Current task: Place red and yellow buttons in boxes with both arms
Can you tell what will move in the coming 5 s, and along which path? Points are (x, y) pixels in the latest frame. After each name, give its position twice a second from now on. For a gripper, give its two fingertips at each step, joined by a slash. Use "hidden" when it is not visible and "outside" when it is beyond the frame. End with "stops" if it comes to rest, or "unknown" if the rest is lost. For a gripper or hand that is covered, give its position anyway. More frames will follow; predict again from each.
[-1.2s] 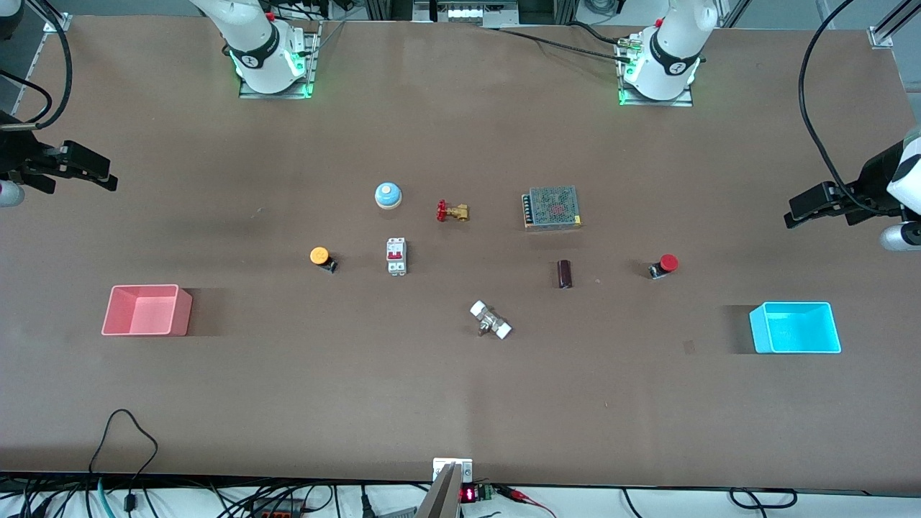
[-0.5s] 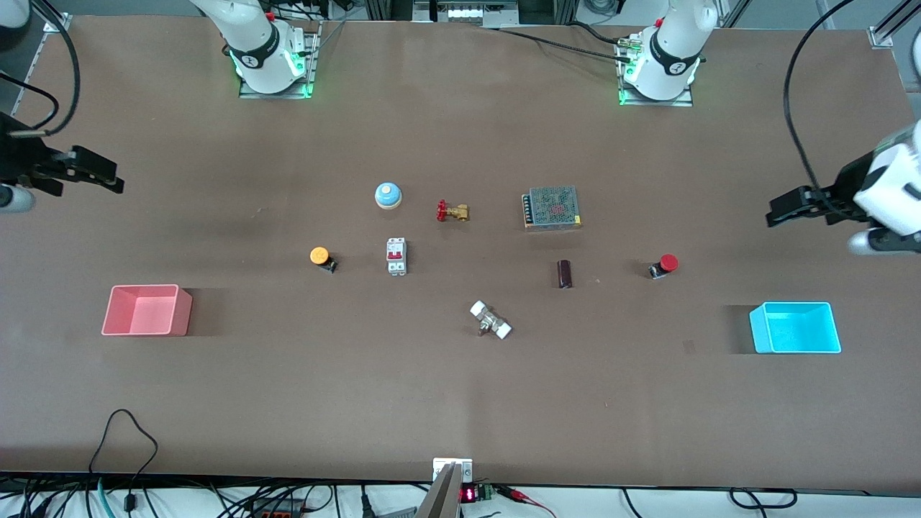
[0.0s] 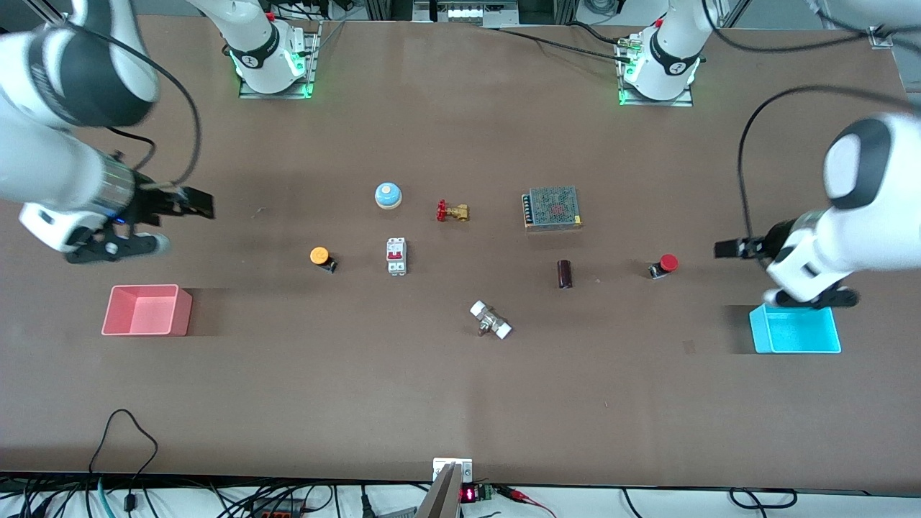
yellow push button: (322, 259) (322, 259) (322, 259) (322, 259) (322, 259) (322, 259) (322, 259) (322, 259) (306, 262) (238, 273) (169, 285)
red push button: (663, 266) (663, 266) (663, 266) (663, 266) (663, 266) (663, 266) (680, 271) (749, 288) (807, 301) (807, 309) (806, 317)
robot's left gripper: (717, 252)/(763, 251) (669, 278)/(708, 277) (655, 270)/(690, 263) (644, 267)/(677, 258) (638, 268)/(670, 260) (641, 269)/(668, 263) (650, 272)/(666, 268) (740, 289)/(758, 286) (793, 304)/(812, 302) (787, 306)/(806, 304) (795, 318)/(814, 317)
robot's right gripper: (161, 222)/(210, 214) (239, 243)/(281, 248) (273, 251)/(312, 256) (286, 259)/(323, 264) (300, 256)/(337, 260) (303, 258)/(340, 261) (308, 260)/(339, 263) (317, 262)/(333, 264) (313, 267)/(328, 267) (203, 267)/(222, 265) (135, 283)/(154, 278)

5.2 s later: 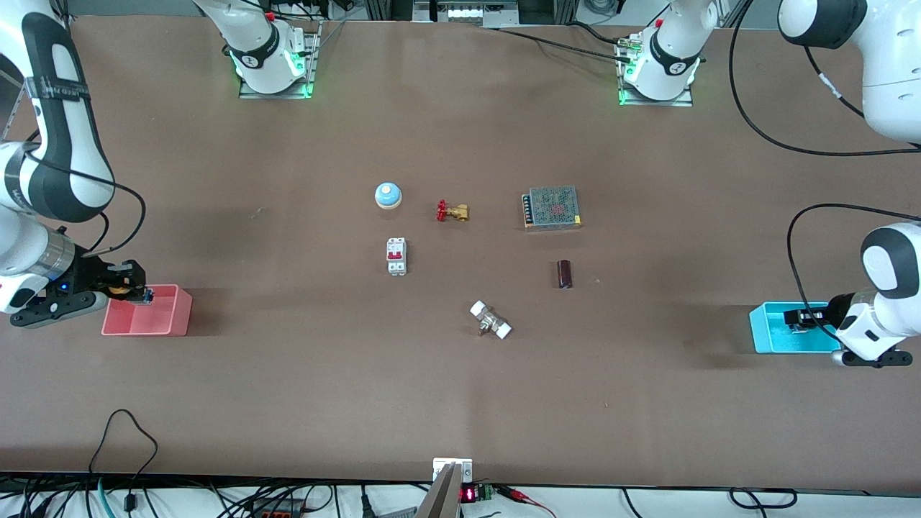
robot's left gripper: (787, 320)/(805, 320) (782, 323)/(799, 323) (775, 324)/(793, 324) (767, 324)/(791, 324) (793, 334)/(834, 336) (763, 315)/(814, 321) (765, 268)/(821, 269) (789, 255)/(844, 255) (765, 245)/(819, 246) (774, 240)/(828, 240) (789, 219)/(846, 219)
robot's right gripper: (127, 297)/(145, 292) (125, 306)/(143, 300) (131, 306)/(147, 301) (141, 306)/(156, 301) (141, 311)/(156, 306) (141, 313)/(157, 307) (139, 314)/(158, 307) (130, 316)/(160, 306) (87, 299)/(132, 283) (85, 199)/(137, 191) (106, 185)/(159, 176)

